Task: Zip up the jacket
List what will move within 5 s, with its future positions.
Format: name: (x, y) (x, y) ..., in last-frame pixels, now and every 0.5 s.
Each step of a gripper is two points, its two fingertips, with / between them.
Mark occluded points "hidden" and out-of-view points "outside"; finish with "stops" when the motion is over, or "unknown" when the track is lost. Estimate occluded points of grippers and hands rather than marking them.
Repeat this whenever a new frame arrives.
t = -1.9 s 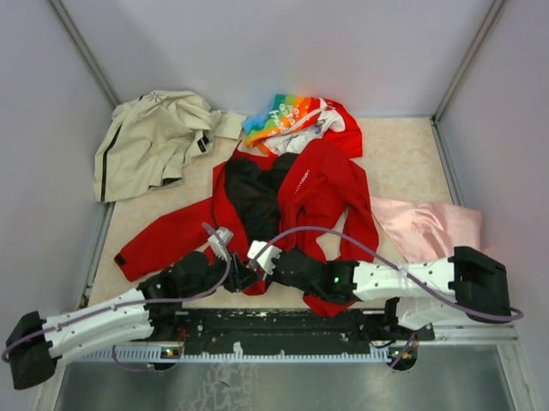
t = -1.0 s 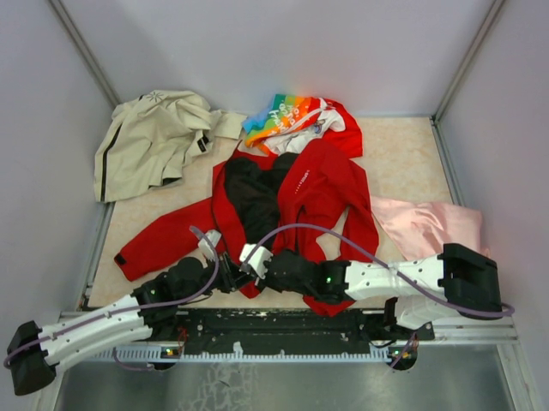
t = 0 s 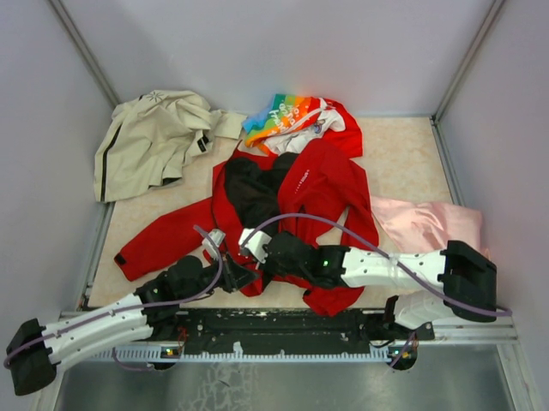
robot's left gripper: (259, 276)/(259, 276) (249, 283)/(254, 284) (240, 277)/(247, 277) (240, 276)/(244, 276) (245, 275)/(245, 275) (248, 275)/(248, 275) (250, 282)/(250, 282) (253, 285)/(253, 285) (255, 280)/(255, 280) stops
robot's right gripper: (266, 255)/(266, 255) (266, 252)/(266, 252) (250, 265)/(250, 265) (247, 274)/(247, 274) (249, 274)/(249, 274) (254, 266)/(254, 266) (265, 249)/(265, 249) (272, 249)/(274, 246) (266, 285)/(268, 275) (256, 288)/(258, 276) (258, 283)/(259, 278)

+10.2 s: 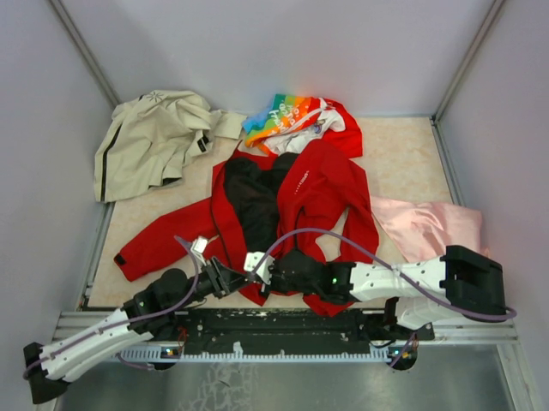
robot's left gripper: (251, 279)/(253, 278) (251, 282)/(254, 281) (252, 281)/(254, 280) (254, 280)/(254, 280) (257, 281)/(257, 281) (255, 294)/(255, 294) (247, 284)/(255, 283) (252, 281)/(262, 281) (250, 288)/(257, 287) (253, 291)/(255, 290) (255, 291)/(255, 291)
robot's right gripper: (259, 277)/(259, 277) (258, 277)/(258, 277) (258, 278)/(258, 278) (260, 276)/(260, 276) (265, 271)/(265, 271) (280, 239)/(280, 239) (271, 253)/(271, 253) (264, 270)/(264, 270) (264, 287)/(264, 287) (260, 286)/(260, 286) (261, 280)/(261, 280)

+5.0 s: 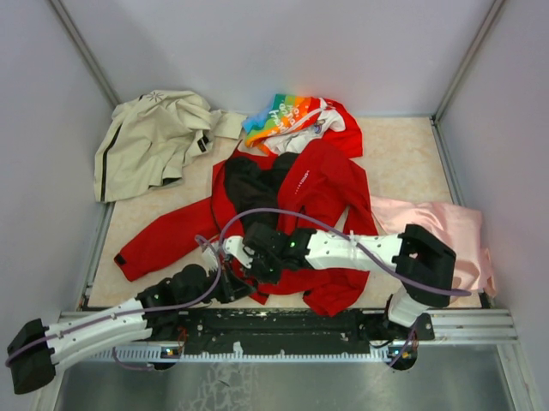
robot's left gripper: (255, 291)/(255, 291) (256, 289)/(256, 289) (251, 292)/(256, 292) (250, 286)/(256, 284) (249, 288)/(257, 286) (244, 274)/(252, 268) (234, 273)/(246, 264) (229, 260)/(229, 260) (228, 253)/(238, 250) (227, 264)/(238, 261) (234, 262)/(240, 260)

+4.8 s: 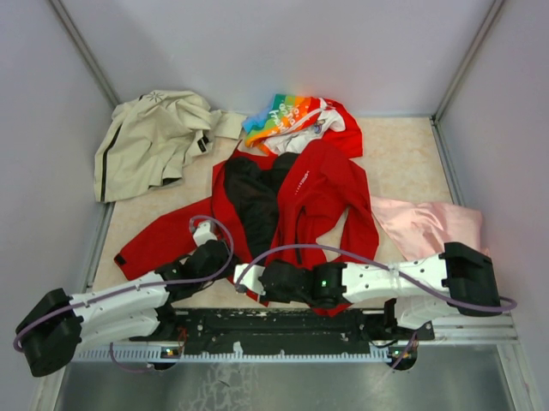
robot's left gripper: (232, 262)/(240, 260) (236, 260)/(237, 260) (241, 216)/(241, 216) (272, 221)/(273, 221) (263, 223)/(280, 229) (264, 238)/(280, 243) (268, 260)/(282, 264) (258, 246)/(273, 250) (269, 249)/(282, 252) (282, 263)/(293, 265) (289, 271)/(290, 271)
robot's right gripper: (267, 286)/(267, 286) (267, 286)/(267, 286) (260, 289)/(260, 289) (257, 289)/(257, 289) (268, 288)/(268, 288) (271, 283)/(271, 283) (283, 277)/(283, 277) (291, 271)/(291, 271) (289, 270)/(289, 270) (284, 278)/(284, 278) (279, 285)/(279, 285)

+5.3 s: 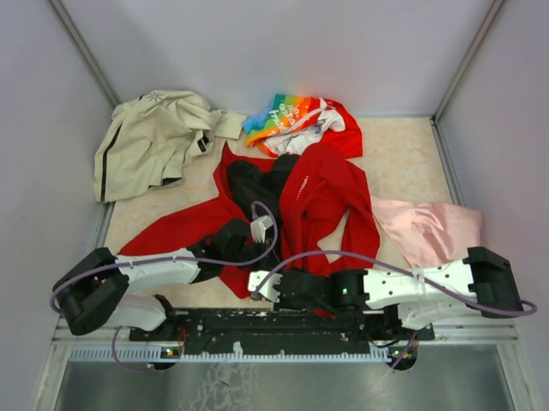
robot's left gripper: (288, 273)/(288, 273) (278, 265)/(278, 265) (272, 254)/(272, 254) (272, 253)/(272, 253) (273, 255)/(273, 255) (263, 252)/(267, 254) (261, 259)/(266, 261) (266, 264)/(271, 265) (267, 272)/(273, 273) (260, 268)/(267, 269) (258, 259)/(265, 260)
robot's right gripper: (276, 293)/(276, 293) (272, 302)/(273, 298) (272, 291)/(277, 282) (273, 277)/(282, 270) (266, 272)/(270, 268) (271, 266)/(271, 266) (271, 272)/(271, 272) (275, 276)/(275, 276) (295, 259)/(295, 259) (286, 273)/(286, 273) (276, 278)/(276, 278)

